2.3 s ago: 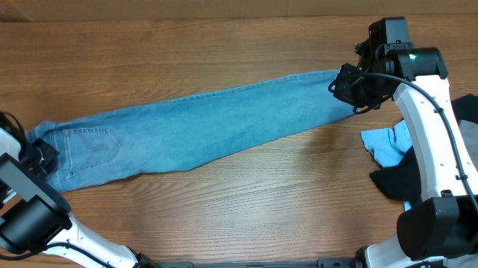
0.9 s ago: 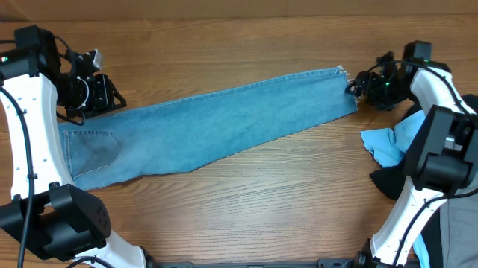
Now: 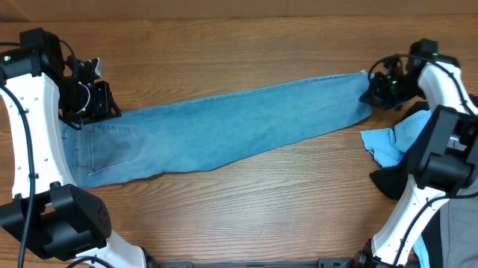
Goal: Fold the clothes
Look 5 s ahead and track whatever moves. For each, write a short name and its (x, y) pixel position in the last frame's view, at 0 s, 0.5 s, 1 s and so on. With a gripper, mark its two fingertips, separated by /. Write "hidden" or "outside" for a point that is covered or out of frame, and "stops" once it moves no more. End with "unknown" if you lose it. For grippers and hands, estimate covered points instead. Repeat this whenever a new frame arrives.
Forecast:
blue denim jeans: (199, 132) (190, 136) (183, 139) (180, 139) (179, 138) (179, 138) (179, 138) (179, 138) (179, 138) (201, 135) (208, 131)
robot's left gripper: (112, 116)/(120, 113) (112, 117)/(120, 114) (112, 117)/(120, 114) (112, 117)/(121, 114) (112, 117)/(121, 114) (109, 105)/(119, 103) (102, 104)/(116, 101) (108, 104)/(125, 101) stops
robot's right gripper: (361, 100)/(361, 100) (336, 100)/(337, 100) (283, 117)/(283, 117) (247, 128)/(255, 128) (276, 102)/(281, 103) (294, 136)/(297, 137) (299, 123)/(317, 127) (312, 109)/(332, 112) (298, 123)/(314, 126) (308, 129)/(309, 129) (321, 99)/(321, 100)

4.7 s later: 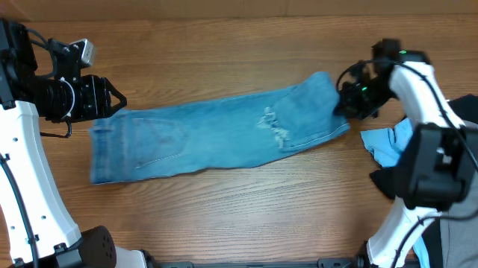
blue denim jeans: (215, 133) (203, 130) (198, 133) (192, 136) (190, 137) (190, 137) (189, 143) (188, 146) (188, 146) (188, 146) (192, 147)
robot's left gripper: (108, 104)/(126, 101) (108, 104)/(126, 101) (109, 104)/(126, 100) (109, 104)/(126, 100) (109, 104)/(127, 100) (106, 104)/(129, 100) (103, 112)/(128, 106) (116, 147)/(143, 134) (73, 169)/(100, 146) (99, 169)/(117, 149) (118, 157)/(120, 153)
robot's right gripper: (334, 114)/(334, 115) (290, 105)/(291, 105) (258, 116)/(259, 116) (225, 129)/(225, 129) (215, 137)/(224, 135) (221, 127)/(221, 127) (215, 159)/(215, 159) (248, 142)/(248, 142) (252, 152)/(252, 152) stops

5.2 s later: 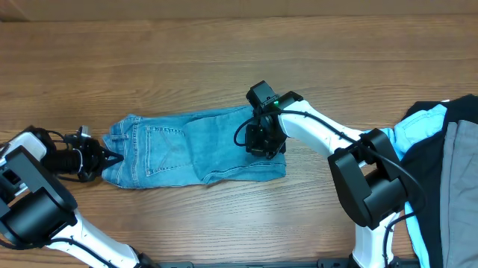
blue denim jeans: (194, 148) (155, 138) (179, 145) (190, 155) (193, 154) (196, 154) (198, 153) stops
robot's left gripper: (122, 159)/(123, 158) (87, 112)/(88, 111) (166, 108)/(170, 108) (212, 136)/(230, 135) (152, 96)/(167, 94) (163, 123)/(163, 123) (169, 155)/(169, 155) (174, 150)/(174, 150) (184, 170)/(184, 170) (163, 115)/(176, 113) (165, 118)/(173, 117)
robot's right gripper: (254, 154)/(254, 154) (257, 160)/(257, 160) (259, 160)/(259, 160) (267, 157)/(267, 157) (253, 124)/(253, 124) (212, 157)/(212, 157) (237, 170)/(237, 170) (225, 149)/(225, 149) (235, 176)/(235, 176) (215, 137)/(215, 137) (210, 190)/(210, 190)

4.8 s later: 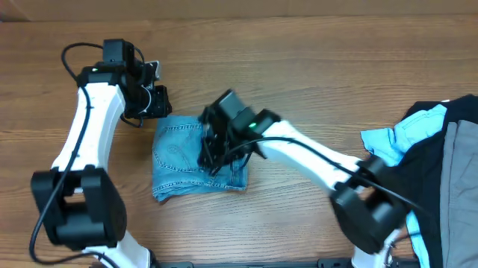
blue denim jeans: (199, 156) (201, 158) (203, 157) (203, 157) (204, 157) (205, 158) (205, 158) (205, 158) (207, 158) (210, 158) (212, 159)
robot's left gripper: (162, 111)/(171, 110) (161, 122)/(168, 121) (135, 111)/(162, 100) (135, 126)/(164, 117) (182, 111)/(187, 112) (182, 151)/(185, 152) (175, 143)/(190, 141) (150, 152)/(171, 142) (164, 180)/(182, 162) (187, 176)/(191, 169) (190, 172)/(191, 171)
robot's right gripper: (202, 167)/(202, 167) (214, 188)/(214, 188) (225, 152)/(237, 147) (234, 153)/(238, 153) (233, 169)/(236, 170) (243, 158)/(246, 160) (255, 141)/(259, 141) (233, 142)/(238, 141) (222, 159)/(228, 158) (224, 161)/(229, 160) (226, 163)/(230, 162)

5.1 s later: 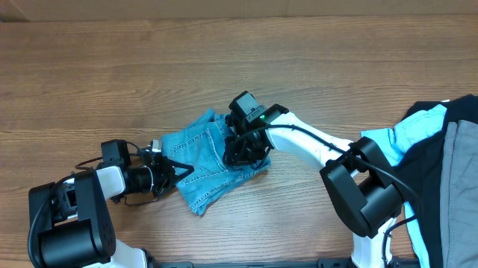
blue denim jeans: (213, 159) (187, 95) (114, 84) (73, 92) (62, 93) stops
robot's left gripper: (191, 172)/(192, 170) (174, 101)/(174, 101) (102, 70)/(102, 68) (66, 111)/(66, 109) (58, 116)/(51, 94) (83, 154)/(75, 127) (35, 139)/(64, 114) (44, 109)/(44, 109) (78, 121)/(78, 121) (58, 99)/(58, 99) (43, 119)/(43, 119)
robot's right gripper: (230, 164)/(233, 164) (267, 126)/(270, 126) (270, 126)/(273, 126) (273, 132)/(276, 132) (275, 135)/(278, 135) stops

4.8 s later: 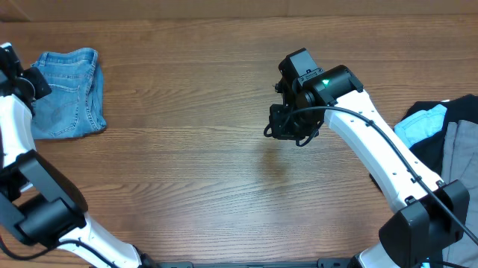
robot's left gripper: (31, 87)/(32, 87) (47, 123)/(48, 123) (79, 83)/(82, 82) (104, 95)/(105, 95) (90, 70)/(105, 67) (125, 99)/(173, 112) (110, 111)/(162, 119) (119, 107)/(168, 114) (128, 104)/(174, 111) (135, 105)/(178, 111) (136, 105)/(179, 111)
robot's right gripper: (275, 135)/(278, 136) (277, 139)/(280, 139) (276, 138)/(279, 138) (278, 141)/(281, 141) (272, 129)/(274, 129) (288, 75)/(330, 72) (330, 93)/(380, 86) (335, 92)/(386, 87) (411, 104)/(461, 116) (364, 150)/(402, 159) (356, 147)/(391, 153)

